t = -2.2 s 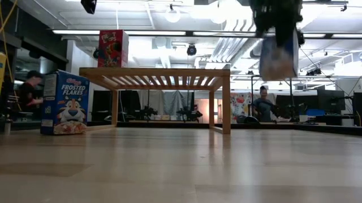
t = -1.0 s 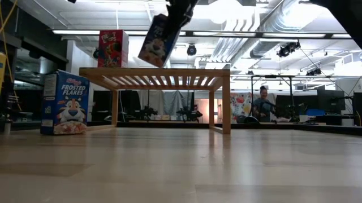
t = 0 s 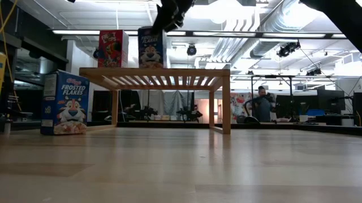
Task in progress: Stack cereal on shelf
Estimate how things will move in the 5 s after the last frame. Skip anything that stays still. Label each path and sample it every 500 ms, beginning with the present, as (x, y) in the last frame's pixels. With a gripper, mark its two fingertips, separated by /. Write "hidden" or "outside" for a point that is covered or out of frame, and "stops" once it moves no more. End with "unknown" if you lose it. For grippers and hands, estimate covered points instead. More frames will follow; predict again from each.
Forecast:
robot's right gripper: (151, 34)/(154, 37) (145, 27)/(149, 30) (163, 9)/(166, 13) (189, 30)/(189, 36) (187, 38)/(189, 44) (171, 47)/(176, 55) (162, 50)/(166, 57) (155, 51)/(161, 58) (154, 47)/(158, 53) (154, 47)/(158, 52) (151, 41)/(155, 46)

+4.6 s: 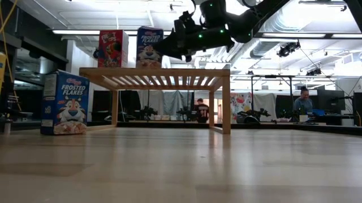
blue Frosted Flakes box: (149, 48) (147, 45) (145, 46) (143, 48) stops
robot's left gripper: outside outside outside outside outside outside outside outside outside outside (97, 13)/outside
robot's right gripper: (154, 46)/(157, 51) (151, 42)/(156, 46) (150, 47)/(154, 51) (146, 47)/(151, 51) (145, 47)/(150, 51) (146, 49)/(153, 55) (161, 44)/(166, 50) (202, 54)/(203, 60) (239, 15)/(237, 27) (246, 16)/(244, 29) (246, 15)/(243, 30)

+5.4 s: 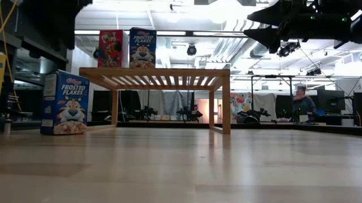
blue Frosted Flakes box: (65, 103) (65, 103) (65, 103) (68, 97) (76, 84) (83, 74) hidden (152, 15) (147, 29) (144, 42) hidden
robot's left gripper: (60, 52)/(73, 51) (65, 73)/(80, 71) (55, 95)/(71, 94) (61, 108)/(78, 106) (61, 108)/(73, 106) (93, 50)/(100, 38) outside (149, 20)/(152, 20) (145, 32)/(146, 30) (142, 44)/(143, 41) (143, 52)/(143, 49)
robot's right gripper: (246, 17)/(243, 31) (246, 17)/(243, 32) (246, 19)/(243, 33) (245, 20)/(243, 34) (245, 21)/(243, 35) (245, 23)/(243, 37) (245, 23)/(243, 37) (245, 31)/(243, 44) stops

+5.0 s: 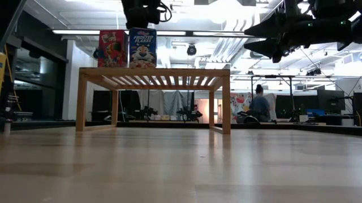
robot's left gripper: (143, 52)/(143, 49) (145, 51)/(145, 49) (146, 52)/(146, 49) (145, 60)/(145, 57) (145, 61)/(146, 58) (145, 56)/(147, 53) (145, 47)/(147, 44) (148, 29)/(151, 28) (149, 49)/(149, 49) (152, 64)/(152, 64) (148, 66)/(148, 66)

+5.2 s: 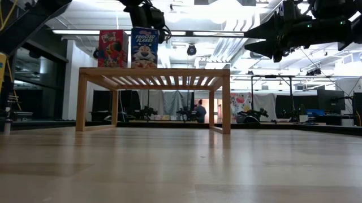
robot's left gripper: (148, 65)/(148, 65) (150, 55)/(150, 55) outside outside outside outside outside outside stops
robot's right gripper: (243, 35)/(244, 47) (243, 34)/(244, 46) (243, 33)/(244, 46) (244, 16)/(241, 34) (282, 15)/(291, 34) outside outside outside outside outside outside

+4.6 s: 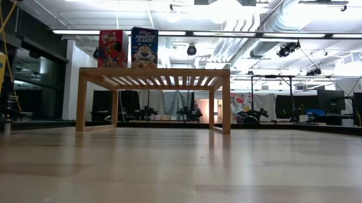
yellow Corn Pops box: hidden hidden hidden hidden hidden (198, 42) (193, 45) (186, 48) (181, 48) (178, 49) (178, 50)
robot's right gripper: outside outside outside outside outside (203, 8)/(205, 9) (194, 38)/(194, 39) (194, 40)/(194, 41) (183, 36)/(183, 38) (175, 35)/(177, 37) (175, 24)/(177, 28)

